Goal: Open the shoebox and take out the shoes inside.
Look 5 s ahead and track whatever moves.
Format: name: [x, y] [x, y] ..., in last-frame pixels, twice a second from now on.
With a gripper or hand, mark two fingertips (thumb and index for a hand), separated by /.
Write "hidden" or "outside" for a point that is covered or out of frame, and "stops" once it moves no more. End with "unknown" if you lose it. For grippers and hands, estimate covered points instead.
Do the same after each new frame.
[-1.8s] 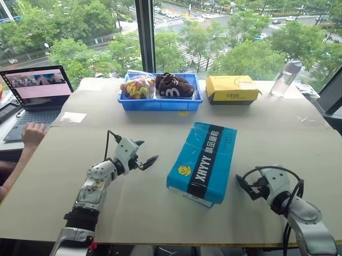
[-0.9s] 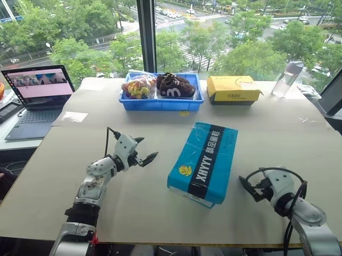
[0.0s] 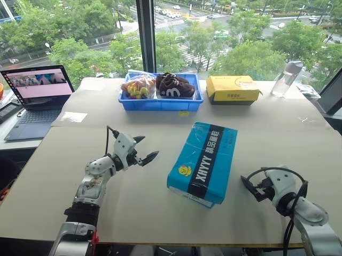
blue shoebox: [203, 164] [203, 164] [202, 164] [202, 164] [203, 164] [204, 167] [212, 173] [221, 179] [222, 180] [220, 179] [219, 167]
left gripper: [145, 137]/[159, 151] [144, 138]/[157, 153] [147, 143]/[153, 151] [150, 145]/[152, 147] [166, 148]/[166, 150] [186, 153]/[187, 155] [183, 155]/[184, 158] [180, 158]/[181, 161] [163, 129]/[167, 143] [151, 102]/[159, 127] [133, 98]/[145, 121]
right gripper: [240, 176]/[263, 167] [244, 177]/[266, 167] [250, 175]/[260, 171] [257, 172]/[259, 171] [246, 166]/[247, 164] [227, 158]/[228, 156] [234, 159]/[235, 157] [240, 159]/[242, 157] [247, 173]/[247, 170] [239, 182]/[239, 180] [224, 140]/[224, 138]

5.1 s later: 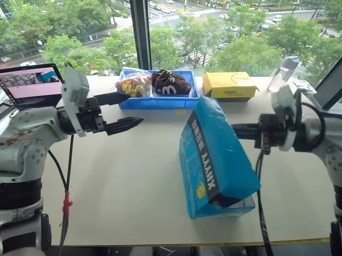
blue shoebox: [218, 164] [197, 170] [194, 176] [193, 177] [193, 177] [191, 174] [189, 170] [187, 166] [194, 165] [186, 164] [189, 161]
cream child's shoe with bow: hidden [227, 182] [227, 182] [226, 181] [226, 181] [223, 178] [220, 172] [218, 165] [221, 159] [217, 147] [221, 137]
cream child's shoe with bow: hidden [202, 167] [202, 167] [201, 167] [201, 167] [199, 165] [197, 161] [194, 157] [196, 155] [191, 152] [196, 148]
left gripper: [131, 95]/[144, 119] [102, 71]/[124, 98] [128, 95]/[146, 119] [143, 108]/[157, 132] [144, 110]/[158, 133] [144, 109]/[158, 133] [144, 108]/[158, 132] [145, 107]/[158, 131] stops
right gripper: [220, 131]/[220, 129] [176, 133]/[176, 131] [203, 124]/[205, 119] [216, 156]/[221, 141] [209, 181]/[212, 159] [205, 174]/[207, 155] [205, 158]/[206, 147] [204, 142]/[204, 138] [206, 137]/[206, 134] [213, 113]/[213, 111] [223, 101]/[224, 99]

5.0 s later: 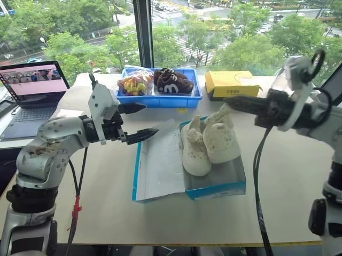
blue shoebox: [189, 161] [190, 161] [196, 160] [196, 156] [220, 156] [228, 158] [224, 157] stops
cream child's shoe with bow: [221, 137] [217, 150] [223, 154] [226, 140] [259, 111] [305, 108] [319, 154] [318, 166] [322, 170] stops
cream child's shoe with bow: [196, 148] [197, 151] [203, 155] [206, 149] [227, 151] [234, 153] [230, 151] [226, 150] [230, 151] [230, 151] [240, 140]
left gripper: [146, 106]/[159, 130] [148, 105]/[161, 129] [148, 102]/[160, 126] [148, 101]/[160, 126] [148, 101]/[161, 125] [152, 102]/[163, 126] [157, 103]/[167, 127] [159, 104]/[169, 128] [155, 105]/[167, 129] [152, 105]/[164, 129] [152, 105]/[165, 129]
right gripper: [223, 101]/[224, 99] [220, 116]/[220, 114] [220, 123]/[220, 121] [238, 105]/[239, 103] [277, 72]/[279, 70] outside [329, 162]/[330, 148] outside [229, 153]/[238, 133] [228, 155]/[236, 138] [237, 142]/[245, 130]
human hand: outside outside [7, 125]/[21, 119] [10, 127]/[26, 124] [12, 127]/[29, 127] [15, 126]/[29, 124] [11, 130]/[25, 127] [8, 133]/[23, 131] [11, 130]/[26, 128] [9, 130]/[26, 129] [9, 131]/[28, 128]

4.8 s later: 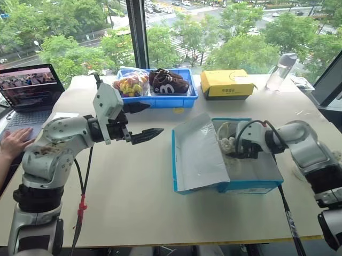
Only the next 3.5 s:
blue shoebox: [223, 156] [222, 159] [220, 161] [217, 163] stops
cream child's shoe with bow: [320, 168] [323, 170] [326, 171] [327, 171] [323, 169] stops
cream child's shoe with bow: [229, 151] [256, 123] [282, 95] [317, 84] [289, 114] [268, 141] [270, 142] [271, 142]
left gripper: [151, 105]/[164, 129] [153, 105]/[165, 129] [154, 105]/[166, 129] [154, 106]/[166, 129] [154, 106]/[166, 129] [150, 100]/[163, 122] [120, 122]/[139, 134] [107, 145]/[128, 151]
right gripper: [225, 155]/[234, 141] [255, 123]/[262, 113] [285, 91]/[290, 84] [321, 81]/[324, 77] [289, 109]/[302, 102] [273, 127]/[296, 116] [287, 138]/[316, 133] [282, 164]/[313, 162]
human hand: [7, 132]/[27, 129] [11, 130]/[31, 127] [14, 128]/[34, 126] [14, 128]/[35, 126] [11, 131]/[30, 128] [10, 131]/[27, 129] [8, 169]/[13, 171] [3, 198]/[1, 202]

